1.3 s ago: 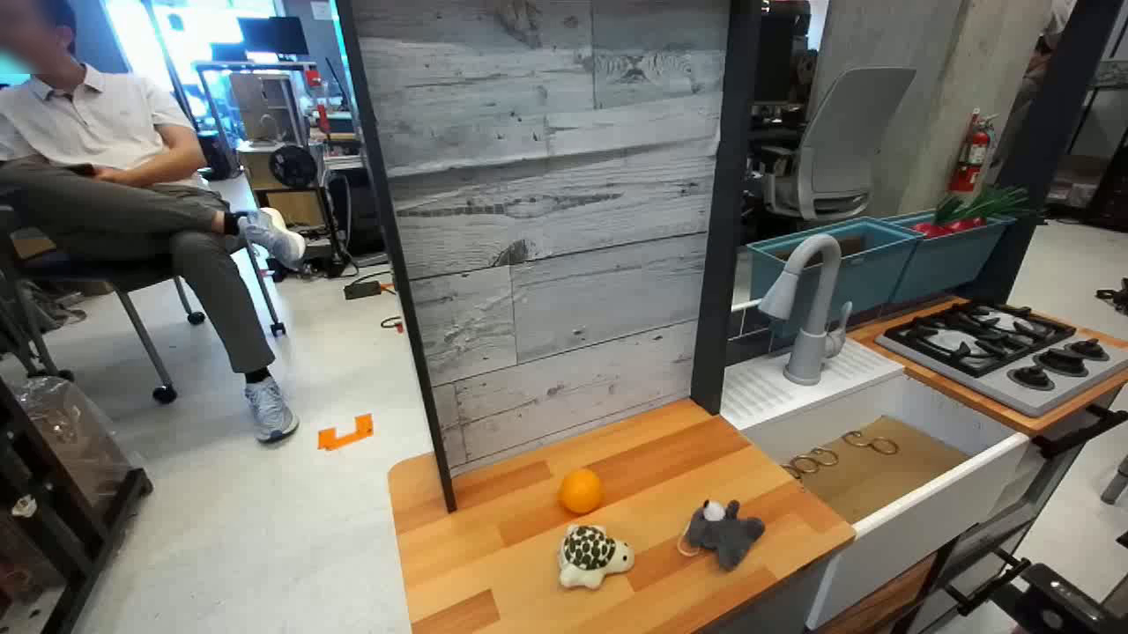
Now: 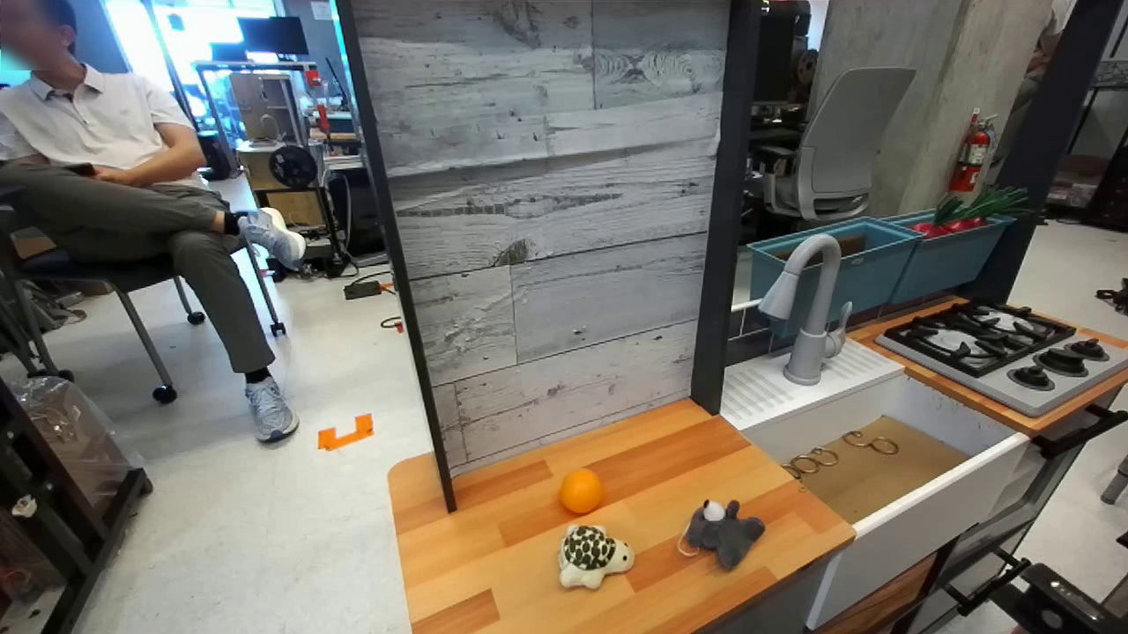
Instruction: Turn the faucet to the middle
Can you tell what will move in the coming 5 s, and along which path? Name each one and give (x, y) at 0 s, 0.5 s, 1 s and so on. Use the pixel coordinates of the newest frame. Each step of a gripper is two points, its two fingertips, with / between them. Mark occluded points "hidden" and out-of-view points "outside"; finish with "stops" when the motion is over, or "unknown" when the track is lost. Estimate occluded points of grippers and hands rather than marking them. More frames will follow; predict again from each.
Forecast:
gripper: outside outside/(1125, 35) (1090, 133)/(942, 165) (944, 210)/(828, 217) (898, 258)/(797, 257) (879, 281)/(788, 275) (847, 281)/(765, 271) (842, 286)/(763, 276) (847, 298)/(770, 291) (842, 307)/(766, 303) (866, 322)/(787, 320)

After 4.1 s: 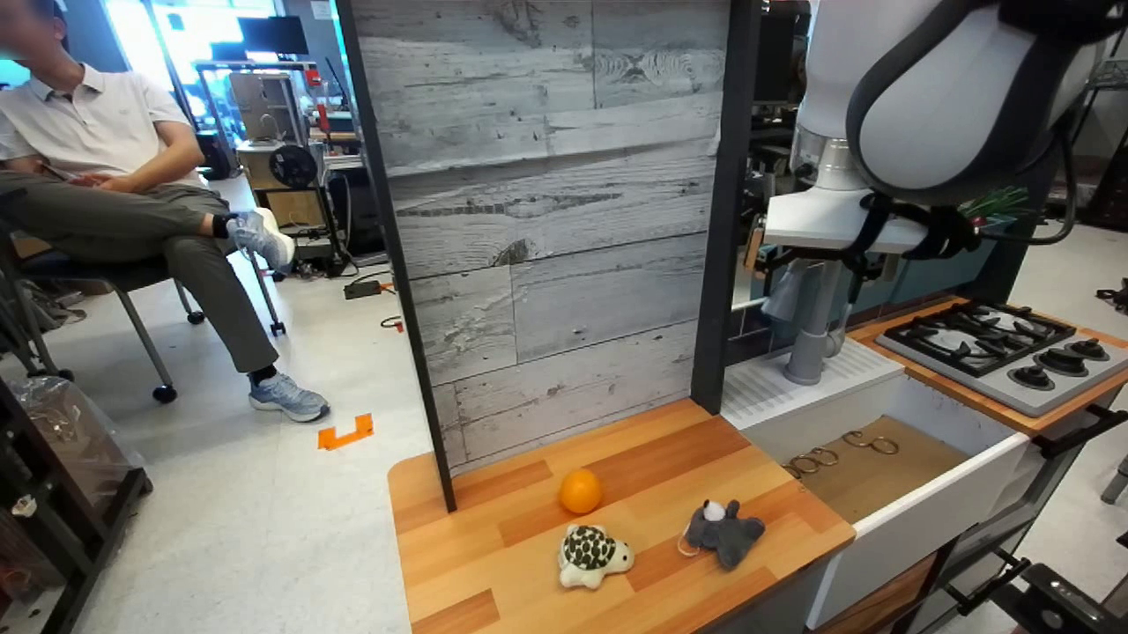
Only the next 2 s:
gripper: (846, 298)/(769, 292) (843, 309)/(767, 304) (875, 328)/(794, 327) (982, 354)/(887, 360) (1064, 335)/(962, 344)

